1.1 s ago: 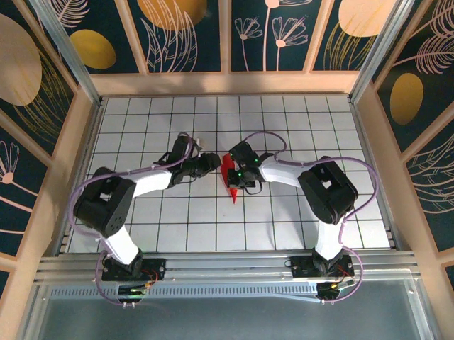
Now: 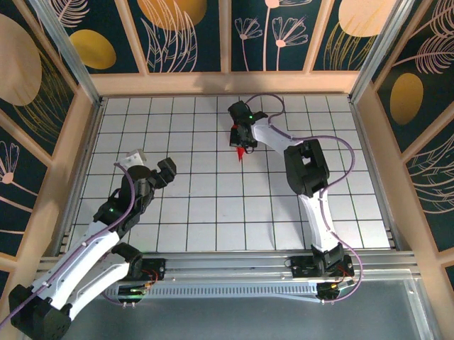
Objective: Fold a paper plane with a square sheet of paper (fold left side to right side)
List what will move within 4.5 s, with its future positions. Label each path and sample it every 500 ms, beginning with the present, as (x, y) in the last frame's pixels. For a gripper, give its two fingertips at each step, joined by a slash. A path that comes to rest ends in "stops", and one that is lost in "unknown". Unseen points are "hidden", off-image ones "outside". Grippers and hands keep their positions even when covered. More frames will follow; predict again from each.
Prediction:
robot's left gripper: (146, 170)/(168, 160) (148, 172)/(170, 163) (149, 173)/(171, 164) (149, 174)/(172, 164) (151, 171)/(174, 162) (153, 168)/(176, 158) (128, 159)/(151, 146) (108, 164)/(135, 152) (108, 170)/(135, 160) (117, 165)/(143, 159)
robot's right gripper: (240, 144)/(240, 144) (242, 144)/(243, 144) (239, 144)/(245, 145) (239, 146)/(247, 146) (240, 144)/(248, 144) (236, 137)/(249, 138) (271, 138)/(293, 140) (312, 158)/(336, 166) (306, 156)/(330, 160) (307, 153)/(330, 156)

